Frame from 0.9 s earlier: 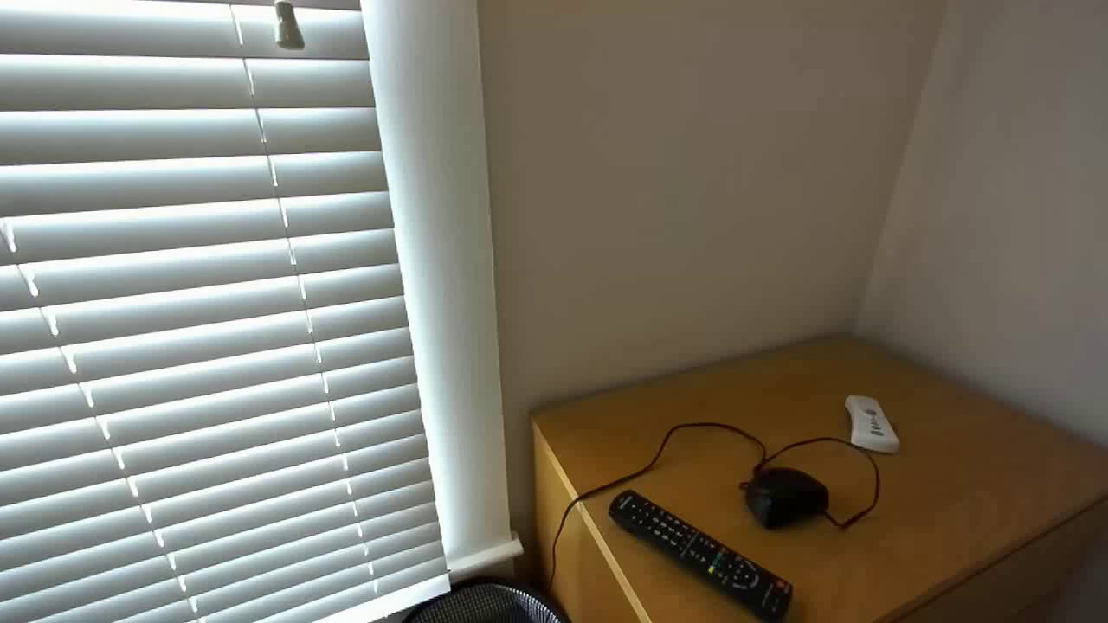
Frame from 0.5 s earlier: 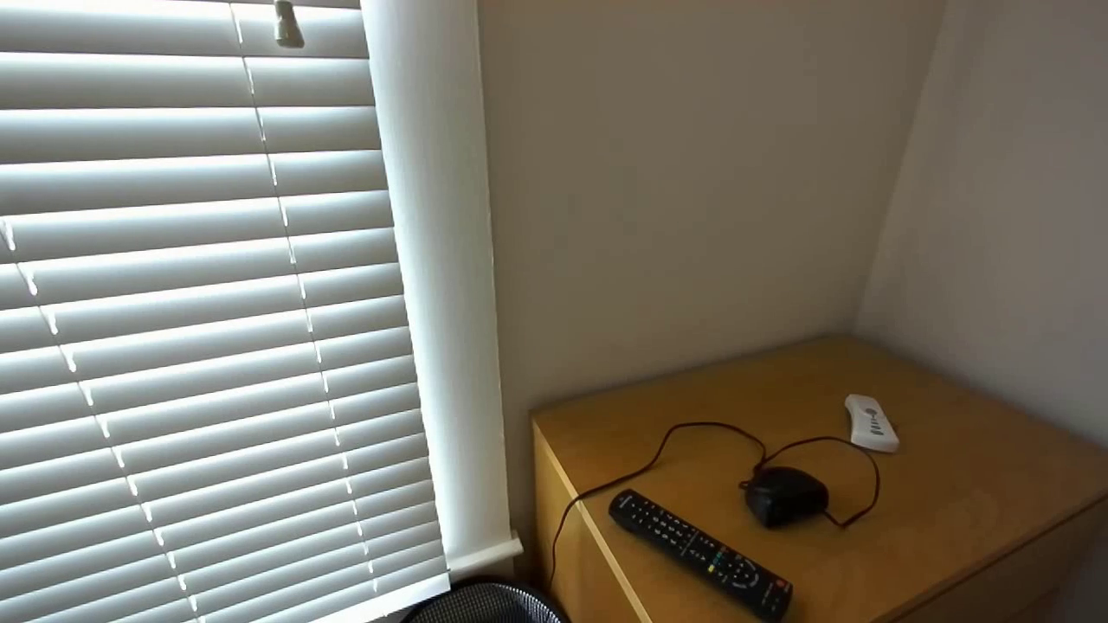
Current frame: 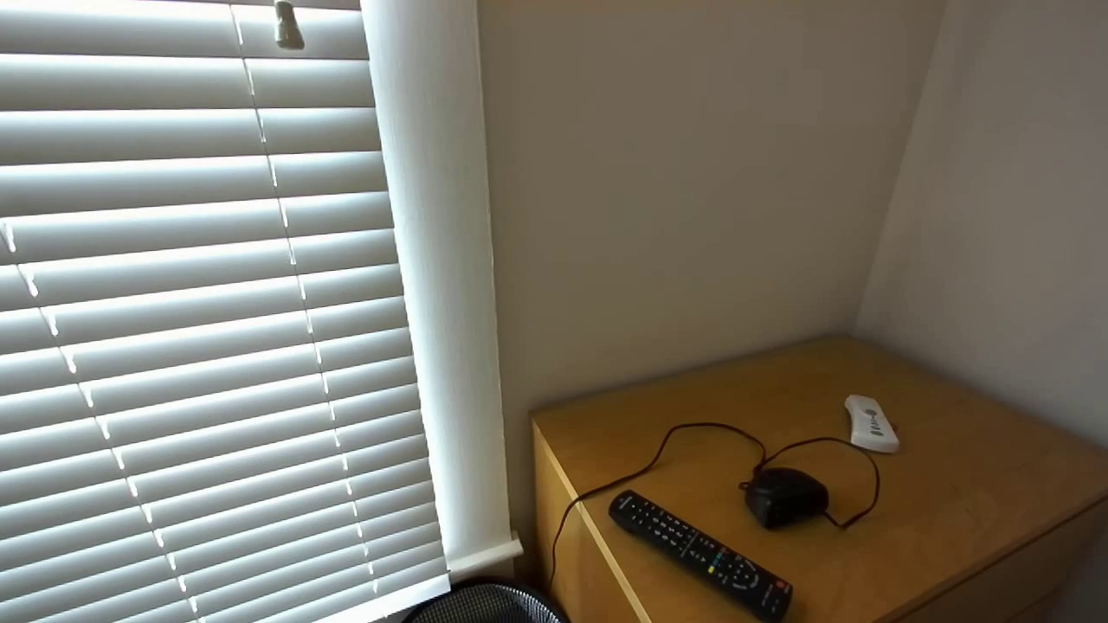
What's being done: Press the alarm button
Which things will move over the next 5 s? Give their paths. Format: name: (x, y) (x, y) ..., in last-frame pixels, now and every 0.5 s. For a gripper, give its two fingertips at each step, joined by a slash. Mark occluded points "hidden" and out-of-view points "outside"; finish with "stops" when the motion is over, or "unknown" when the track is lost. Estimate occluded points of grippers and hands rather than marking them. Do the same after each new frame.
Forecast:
gripper: outside (1081, 373)/(1073, 407) (954, 428)/(946, 441) (910, 454)/(910, 454) (907, 464)/(906, 464) (891, 464)/(890, 465) (842, 458)/(842, 458) (827, 449)/(826, 450) (811, 455)/(811, 456) (812, 476)/(811, 477) (801, 474)/(800, 475)

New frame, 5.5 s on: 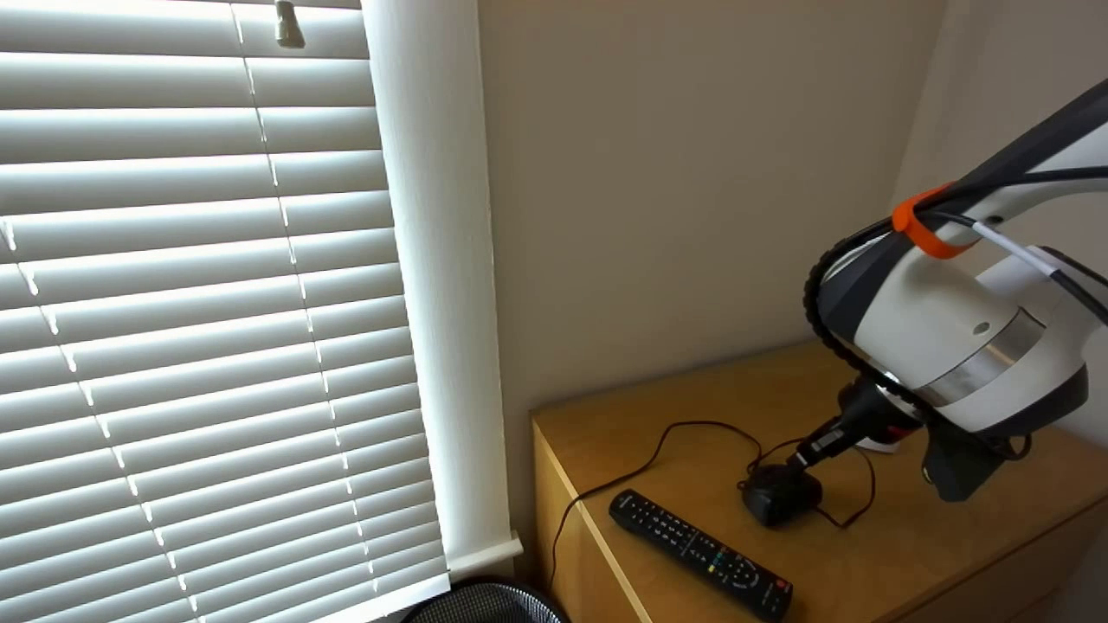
gripper: (792, 467)/(791, 467) (783, 463)/(783, 463) (778, 463)/(778, 463) (779, 465)/(778, 465) (782, 465)/(781, 465) (788, 465)/(788, 465) (787, 438)/(786, 438) (854, 432)/(842, 436) (926, 400)/(884, 417) (1007, 369)/(947, 384) (1022, 377)/(960, 389)

